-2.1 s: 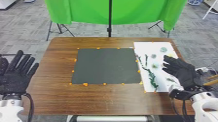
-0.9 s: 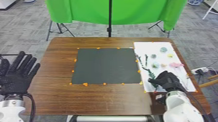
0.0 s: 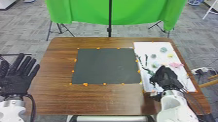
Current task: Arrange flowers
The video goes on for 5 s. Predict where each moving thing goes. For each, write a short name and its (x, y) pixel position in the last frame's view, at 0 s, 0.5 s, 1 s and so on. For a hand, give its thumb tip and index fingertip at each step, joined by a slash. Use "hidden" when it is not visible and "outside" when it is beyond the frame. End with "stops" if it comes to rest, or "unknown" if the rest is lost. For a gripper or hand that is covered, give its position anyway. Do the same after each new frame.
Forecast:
green leafy sprig: (154, 77) (115, 69) (96, 71) (89, 73) (87, 74) stops
left: (4, 61)/(22, 54) (10, 62)/(26, 55) (17, 58)/(32, 52) (15, 59)/(30, 52) (10, 62)/(26, 56) (11, 64)/(26, 58) (14, 64)/(29, 58) (15, 64)/(28, 58) (12, 65)/(25, 59) (6, 67)/(21, 60) (2, 68)/(18, 61)
right: (151, 82)/(158, 72) (110, 71)/(117, 63) (96, 71)/(99, 62) (91, 71)/(96, 63) (92, 78)/(95, 68) (87, 84)/(90, 73) (82, 85)/(87, 74) (82, 81)/(89, 70) (107, 75)/(117, 63) (149, 68)/(160, 57) (176, 70)/(188, 59)

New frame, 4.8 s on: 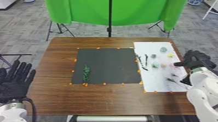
thin branched sprig with olive buds: (178, 82) (178, 82) (176, 81) (157, 70) (122, 66) (109, 73) (109, 73) (108, 73) (104, 74) stops
left: (3, 68)/(18, 61) (2, 68)/(17, 61) (3, 68)/(18, 61) (4, 69)/(19, 61) (11, 64)/(26, 57) (20, 61)/(33, 56) (19, 64)/(33, 58) (20, 65)/(33, 59) (21, 65)/(34, 60) (21, 66)/(34, 60) (18, 68)/(32, 62)
right: (174, 64)/(186, 53) (178, 80)/(189, 68) (178, 81)/(185, 72) (162, 70)/(169, 61) (125, 67)/(129, 58) (109, 72)/(114, 64) (108, 70)/(116, 63) (106, 74)/(114, 66) (101, 76)/(108, 68) (106, 73)/(114, 65) (131, 61)/(142, 53)

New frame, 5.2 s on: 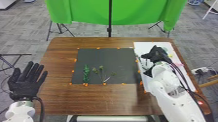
long dark green twig: (141, 62) (141, 62) (141, 62) (139, 64) (134, 65) (127, 66) (119, 74) stops
short dark green twig: (146, 60) (146, 60) (146, 60) hidden (139, 62) (133, 63) (126, 71) stops
right: (141, 57)/(153, 48) (140, 59)/(148, 50) (142, 60)/(147, 51) (142, 62)/(145, 53) (138, 63)/(142, 54) (132, 65)/(138, 57) (125, 74)/(129, 67) (128, 73)/(129, 65) (142, 68)/(146, 59) (152, 67)/(157, 58) (144, 66)/(145, 56)

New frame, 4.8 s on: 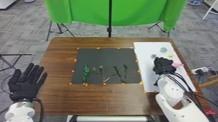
pale blue flower: hidden (129, 55) (108, 63) (87, 72) (78, 78) (77, 80) stops
small peach flower: hidden (164, 65) (164, 65) (164, 65) (164, 65) (164, 65) (164, 65) hidden hidden (105, 54) (85, 56)
left: (18, 70)/(32, 64) (16, 71)/(30, 64) (18, 69)/(31, 63) (20, 67)/(33, 61) (20, 66)/(33, 60) (18, 68)/(31, 62) (15, 70)/(29, 64) (15, 71)/(29, 64) (16, 71)/(30, 65) (19, 71)/(33, 65) (23, 66)/(36, 60)
right: (154, 70)/(156, 60) (129, 59)/(129, 50) (108, 66)/(107, 57) (87, 72)/(85, 64) (77, 74)/(76, 65) (102, 61)/(105, 51) (149, 58)/(154, 50) (164, 66)/(168, 57) (161, 66)/(165, 58) (117, 57)/(118, 49) (86, 57)/(84, 48)

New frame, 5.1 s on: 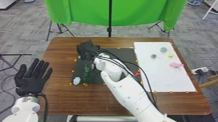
small peach flower: (80, 57) (81, 60) (82, 62) hidden (90, 64) stops
pink lily flower: (176, 65) (176, 65) (176, 65) (176, 65) (176, 65) hidden hidden (175, 64) (134, 65) (92, 65) (90, 69)
left: (24, 65)/(37, 59) (22, 66)/(36, 60) (22, 67)/(35, 61) (22, 66)/(36, 60) (21, 68)/(35, 62) (16, 69)/(30, 63) (15, 69)/(29, 62) (16, 68)/(30, 62) (18, 68)/(32, 62) (20, 68)/(34, 62) (22, 68)/(35, 63)
right: (81, 58)/(78, 48) (82, 61)/(79, 52) (84, 63)/(81, 53) (85, 63)/(82, 53) (85, 61)/(84, 51) (132, 54)/(135, 43) (156, 57)/(160, 47) (171, 62)/(175, 54) (132, 62)/(133, 54) (93, 63)/(91, 53) (91, 68)/(90, 58)

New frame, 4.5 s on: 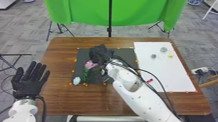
pink lily flower: (92, 65) (90, 69) (89, 74) (91, 73) (92, 69) (94, 64) hidden (95, 68) stops
right: (93, 63)/(91, 53) (91, 68)/(90, 58) (89, 73)/(89, 63) (91, 73)/(90, 63) (92, 69)/(90, 58) (95, 66)/(93, 55) (96, 67)/(93, 59) (99, 68)/(96, 58) (117, 65)/(117, 56) (136, 63)/(138, 53) (151, 60)/(154, 51)

